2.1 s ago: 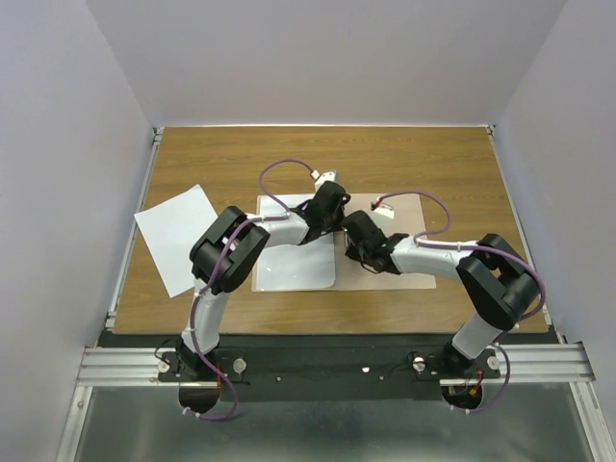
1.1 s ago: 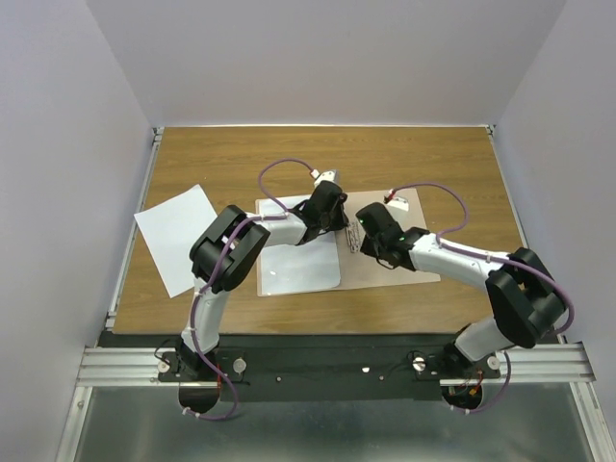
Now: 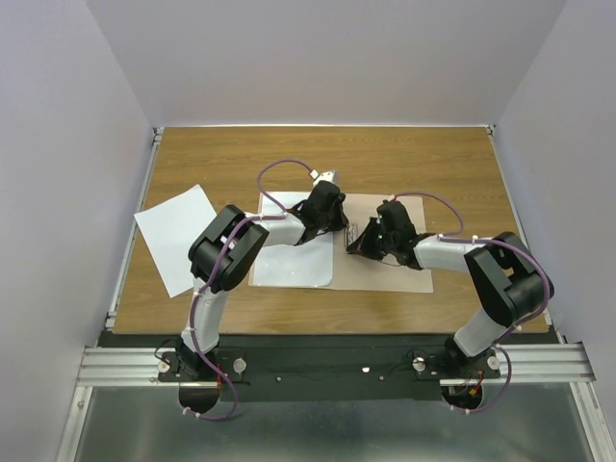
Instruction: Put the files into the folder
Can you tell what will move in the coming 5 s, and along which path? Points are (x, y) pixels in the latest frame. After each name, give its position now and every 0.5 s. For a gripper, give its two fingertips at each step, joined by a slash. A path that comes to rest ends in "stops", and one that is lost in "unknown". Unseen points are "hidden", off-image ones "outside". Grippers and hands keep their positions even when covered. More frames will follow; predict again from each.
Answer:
robot's right gripper: (350, 249)/(350, 249) (352, 250)/(352, 250) (353, 249)/(353, 249) (362, 243)/(362, 243) (359, 245)/(359, 245) (352, 237)/(352, 237) (358, 228)/(358, 228) (355, 242)/(356, 242) (354, 242)/(356, 243) (352, 241)/(354, 242) (349, 242)/(349, 242)

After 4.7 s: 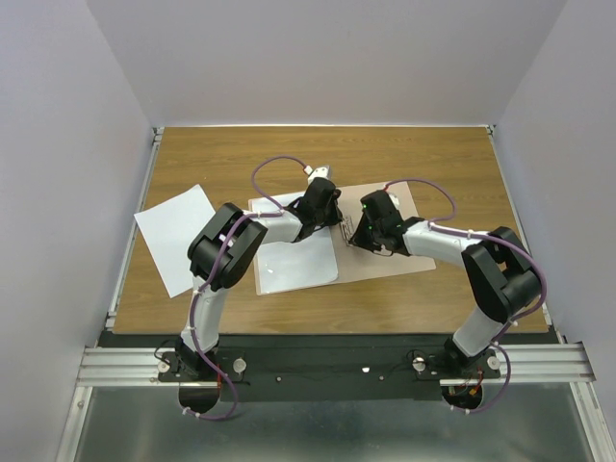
robot's right gripper: (351, 241)/(353, 243) (348, 242)/(348, 242) (349, 243)/(350, 243) (349, 238)/(350, 238) (356, 240)/(363, 242) (360, 244)/(367, 246) (357, 240)/(361, 241) (355, 240)/(356, 240) (354, 242)/(354, 242) (357, 239)/(357, 239) (364, 234)/(364, 234)

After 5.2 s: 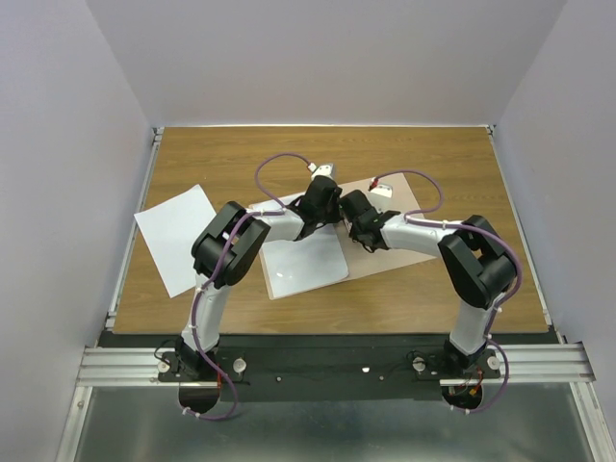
robot's right gripper: (363, 233)/(363, 233) (359, 238)/(359, 238) (357, 246)/(362, 247) (353, 241)/(358, 242) (337, 237)/(341, 239) (342, 242)/(346, 243) (341, 244)/(344, 245) (343, 245)/(343, 245) (355, 247)/(355, 247) (361, 242)/(361, 242) (361, 236)/(361, 236)

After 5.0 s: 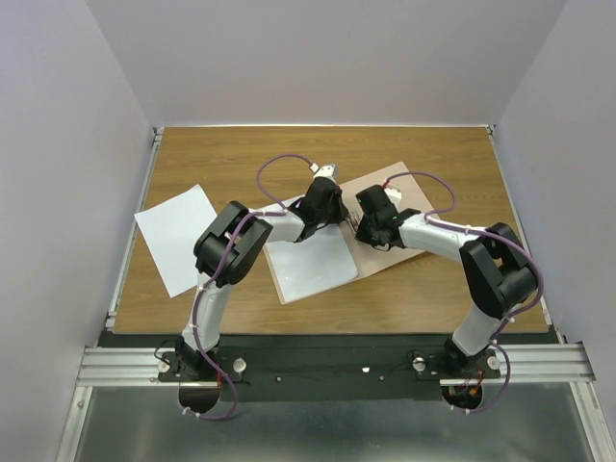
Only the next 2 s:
open tan folder with white sheet and metal clip: (345, 234) (346, 234) (347, 233) (357, 230) (368, 226)
robot's right gripper: (361, 236)/(361, 236) (369, 234)/(369, 234) (369, 234)/(369, 234) (374, 218)/(374, 218) (375, 200)/(378, 202)

